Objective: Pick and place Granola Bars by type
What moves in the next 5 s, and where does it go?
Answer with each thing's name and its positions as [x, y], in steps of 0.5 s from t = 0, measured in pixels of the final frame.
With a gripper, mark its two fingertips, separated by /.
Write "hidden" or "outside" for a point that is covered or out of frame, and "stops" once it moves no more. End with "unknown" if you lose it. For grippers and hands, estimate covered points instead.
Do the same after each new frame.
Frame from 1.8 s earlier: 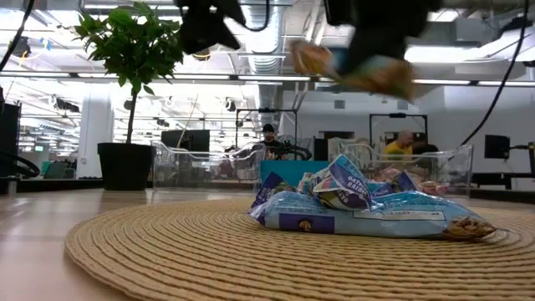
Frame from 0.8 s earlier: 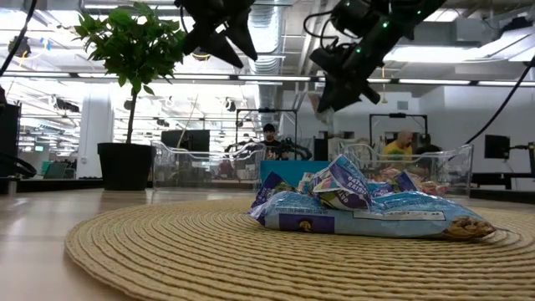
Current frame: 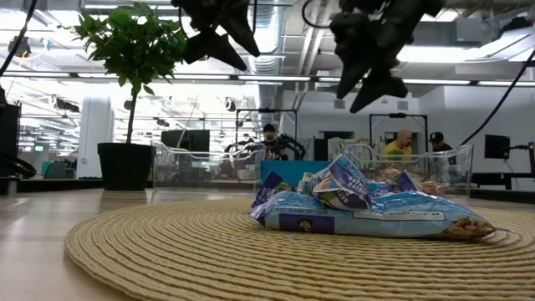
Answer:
blue and orange granola bar: [383, 189] [383, 189] [386, 190] [370, 167] [332, 123] [321, 134] [316, 153] hidden hidden hidden hidden
round woven placemat: [334, 242] [334, 242] [334, 242] [330, 243] [324, 243] stops
robot's left gripper: [246, 69]/[257, 56] [226, 66]/[228, 49] [211, 70]/[209, 53] [210, 71]/[207, 55] [227, 68]/[228, 54] [240, 53]/[248, 44] [238, 59]/[248, 50] [236, 58]/[243, 45] [219, 59]/[220, 44] [215, 53]/[214, 37] [215, 54]/[214, 38]
robot's right gripper: [339, 98]/[350, 111] [359, 120]/[380, 131] [375, 191]/[402, 195] [383, 203]/[395, 203] [314, 127]/[318, 128] [327, 120]/[328, 120] [317, 122]/[323, 123] [304, 107]/[315, 116] [313, 89]/[328, 103] [333, 162]/[350, 169] [344, 196]/[352, 197]

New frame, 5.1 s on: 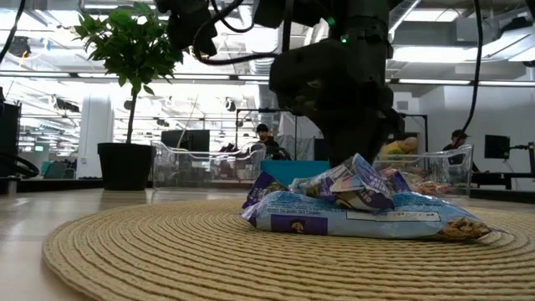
blue and orange granola bar: [331, 191] [293, 89] [304, 107] hidden hidden hidden hidden hidden hidden hidden hidden
blue and orange granola bar: hidden [311, 191] [311, 191] [311, 191] [311, 191] [311, 191] [311, 191] [310, 190] [306, 189] [299, 190] [297, 192]
robot's left gripper: [215, 54]/[214, 38] [231, 49]/[235, 36] [231, 55]/[239, 48] [228, 57]/[238, 50] [231, 53]/[236, 41] [202, 54]/[195, 36] [186, 59]/[175, 42] [176, 62]/[164, 44] stops
robot's right gripper: [344, 193]/[347, 193] [289, 86]/[290, 86] [305, 104]/[305, 104] [305, 122]/[313, 124] [291, 107]/[305, 116] [296, 103]/[316, 113] [304, 124]/[326, 133] [298, 182]/[322, 187] [296, 185]/[320, 190] [290, 183]/[313, 189] [288, 181]/[304, 185]

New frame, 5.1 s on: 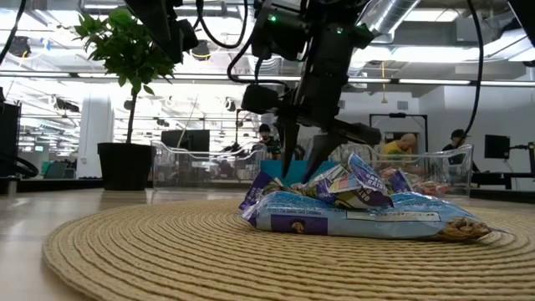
blue and orange granola bar: [297, 193] [301, 191] [293, 189] [289, 171] [297, 128] [323, 114] [324, 125] hidden hidden hidden hidden
blue and purple oatmeal raisin bar: [348, 184] [348, 184] [348, 184] [347, 184] [344, 184] [344, 184] [344, 184] [344, 184] [344, 184] [344, 184] [331, 161]
blue and purple oatmeal raisin bar: [327, 197] [327, 197] [323, 197] [319, 196] stops
round woven placemat: [324, 243] [324, 243] [316, 243] stops
robot's left gripper: [178, 61]/[167, 44] [173, 64]/[162, 46] [170, 65]/[158, 48] [170, 65]/[157, 49] [193, 65]/[186, 52] [229, 58]/[234, 52] [226, 61]/[235, 54] [227, 59]/[234, 47] [223, 21]/outside [186, 32]/outside [121, 45]/[90, 9]
robot's right gripper: [285, 177]/[302, 182] [285, 172]/[316, 180] [262, 202]/[293, 211] [278, 199]/[288, 201] [292, 122]/[300, 125] [315, 117]/[321, 119] [314, 128]/[321, 130] [308, 90]/[314, 101] outside/[390, 36] [365, 70]/[383, 107] [310, 165]/[348, 191]

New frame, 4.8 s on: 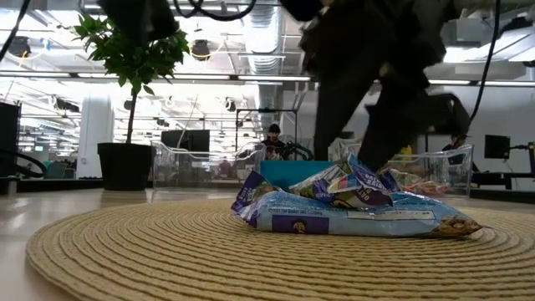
blue and purple oatmeal raisin bar: [344, 184] [311, 126] [278, 68] [267, 33] [285, 30] [282, 23] [283, 23] [263, 51] [237, 81] [220, 112] [217, 181]
robot's left gripper: [138, 44]/[114, 8] [113, 46]/[79, 10] [126, 47]/[97, 15] [222, 1]/outside [265, 9]/outside [276, 44]/[287, 24] [285, 32]/[288, 27] [276, 50]/[278, 48] [232, 89]/[234, 89] [223, 92]/[233, 91] [245, 73]/[257, 69]
robot's right gripper: [325, 146]/[358, 173] [305, 187]/[337, 206] [265, 123]/[273, 131] [268, 23]/[270, 28] [279, 30]/[281, 32] [277, 19]/[278, 22] [277, 21]/[278, 23] [283, 32]/[287, 38] [296, 48]/[302, 54] [296, 48]/[302, 54] [307, 45]/[312, 52]

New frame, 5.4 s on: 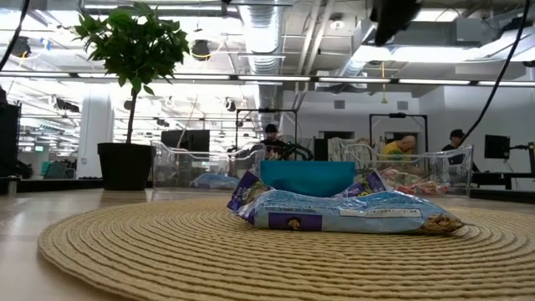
blue and purple oatmeal raisin bar: [308, 196] [308, 196] [311, 197] [317, 200] [313, 171] [302, 97] [291, 34] [283, 14] [277, 8] [268, 23] [260, 37]
blue and purple oatmeal raisin bar: [349, 212] [349, 212] [349, 212] [352, 213] [358, 215] stops
robot's left gripper: outside outside outside outside outside [229, 4]/outside [244, 12]/outside [258, 25]/[274, 3] [281, 20]/outside [288, 16]/[292, 6] [287, 15]/[289, 12]
robot's right gripper: [378, 35]/[375, 44] [390, 53]/[381, 69] [370, 171]/[363, 178] [383, 185]/[372, 193] [388, 203]/[387, 204] [319, 72]/[319, 74] [305, 26]/[306, 28] [297, 11]/[298, 14] [291, 3]/[291, 6] [292, 10]/[293, 12] [295, 16]/[299, 27]

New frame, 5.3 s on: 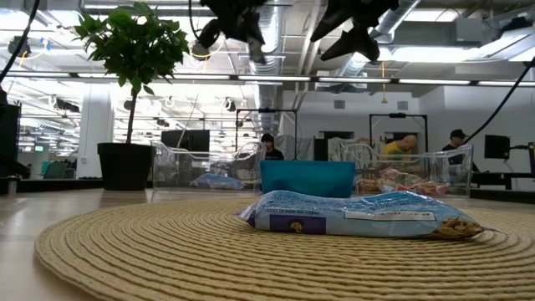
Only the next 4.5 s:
blue and purple oatmeal raisin bar: [255, 46] [232, 85] [204, 181] stops
blue and purple oatmeal raisin bar: [360, 216] [360, 216] [360, 216] [360, 216] [360, 216] [360, 215] [357, 211] [348, 215] [310, 149] [274, 81]
round woven placemat: [314, 241] [314, 241] [314, 241] [314, 241] [314, 241] [314, 241] [314, 241] [308, 241] [303, 242] [301, 242]
robot's left gripper: [263, 45]/[265, 44] [232, 71]/[240, 70] [251, 59]/[260, 52] [236, 21]/outside [254, 89]/[245, 51] [281, 157]/[276, 142] [291, 189]/[286, 192] [283, 227]/[276, 239] [307, 162]/[308, 160] [246, 68]/[248, 70]
robot's right gripper: [311, 41]/[320, 58] [311, 41]/[321, 59] [313, 38]/[321, 56] [355, 21]/[356, 43] outside/[381, 20] outside/[411, 3] outside/[409, 1] outside/[405, 1] outside/[406, 3] outside/[411, 5]

